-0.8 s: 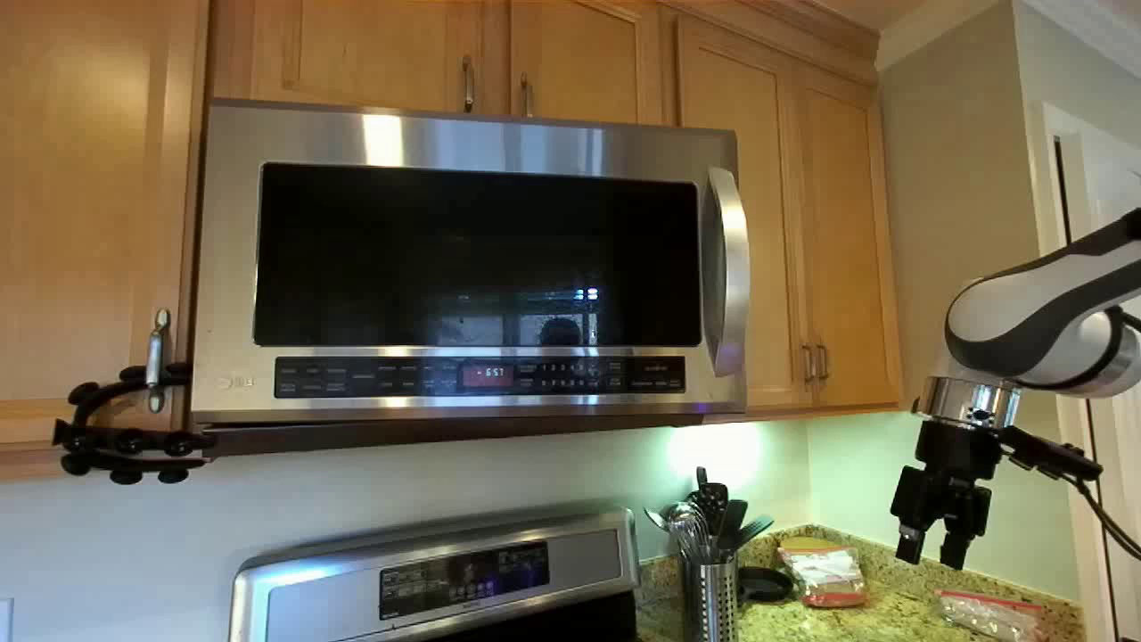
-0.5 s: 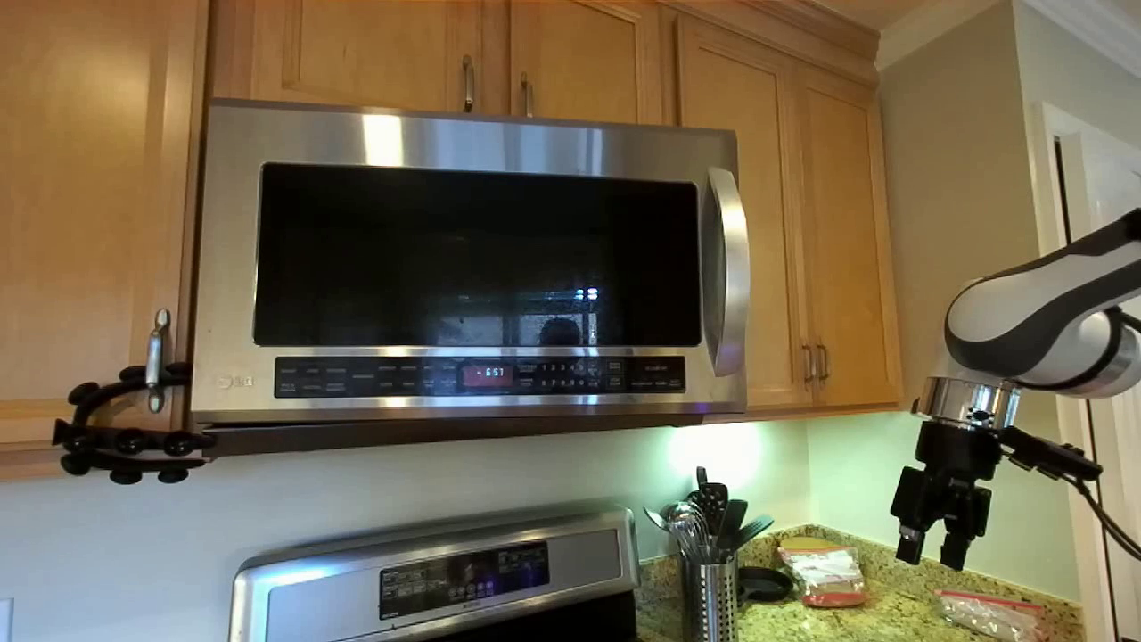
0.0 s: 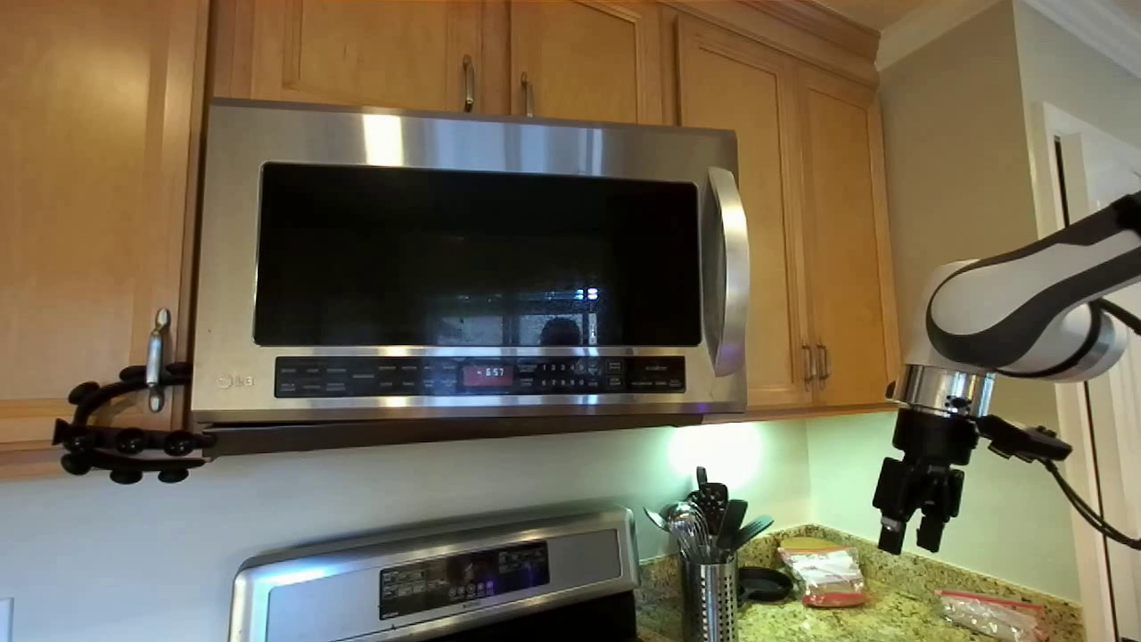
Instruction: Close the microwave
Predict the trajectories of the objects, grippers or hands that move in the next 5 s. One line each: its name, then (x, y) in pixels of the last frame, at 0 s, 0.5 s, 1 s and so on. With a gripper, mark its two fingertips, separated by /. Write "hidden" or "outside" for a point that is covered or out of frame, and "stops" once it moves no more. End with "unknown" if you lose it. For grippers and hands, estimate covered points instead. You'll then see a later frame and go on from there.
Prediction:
gripper: (925, 548)/(891, 551) (860, 493)/(842, 504) (810, 444)/(805, 447) (759, 409)/(758, 409) (718, 389)/(718, 389) (699, 391)/(698, 392) (680, 376)/(679, 376) (656, 370)/(656, 371) (654, 392)/(654, 392) (671, 421)/(671, 421) (715, 453)/(714, 454)

